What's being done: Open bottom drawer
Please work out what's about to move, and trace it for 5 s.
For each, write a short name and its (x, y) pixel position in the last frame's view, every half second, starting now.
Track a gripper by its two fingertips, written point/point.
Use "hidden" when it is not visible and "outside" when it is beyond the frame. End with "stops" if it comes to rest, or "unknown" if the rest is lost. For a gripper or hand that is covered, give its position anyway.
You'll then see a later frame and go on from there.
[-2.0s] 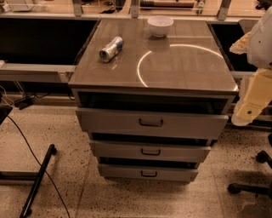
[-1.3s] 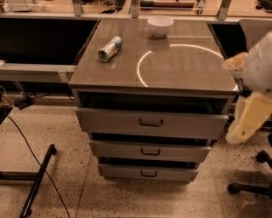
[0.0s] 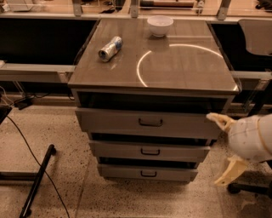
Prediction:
white robot gripper with yellow fingers: (207, 116)/(215, 184) (207, 119)/(211, 185) (196, 134)/(198, 194) (186, 148)/(193, 204) (183, 155)/(191, 209) (179, 160)/(183, 209) (173, 166)/(176, 209) (171, 166)/(174, 208) (167, 168)/(170, 206) (165, 169)/(167, 203) (164, 167)/(165, 197)

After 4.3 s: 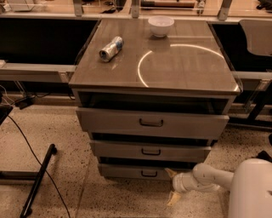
grey drawer with black handle: (148, 169) (148, 169) (148, 169) (148, 170) (148, 172) (148, 175) (148, 177) stops
white robot gripper with yellow fingers: (165, 169)/(168, 205) (165, 168)/(165, 199) (164, 166)/(163, 193) (164, 166)/(162, 189) (164, 170)/(162, 194) (164, 177)/(163, 202) (164, 181)/(164, 205) (165, 175)/(165, 202) (165, 171)/(164, 197) (165, 168)/(164, 191) (166, 164)/(165, 186)

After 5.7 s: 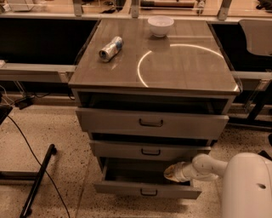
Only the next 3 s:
grey drawer with black handle: (147, 178) (147, 178) (147, 180) (147, 181) (147, 183) (147, 187) (147, 189)
white robot gripper with yellow fingers: (164, 174)/(164, 176) (162, 175)/(162, 177) (160, 179)/(161, 181) (160, 184)/(161, 186) (160, 189)/(160, 192) (161, 196)/(161, 199) (164, 200)/(164, 203)

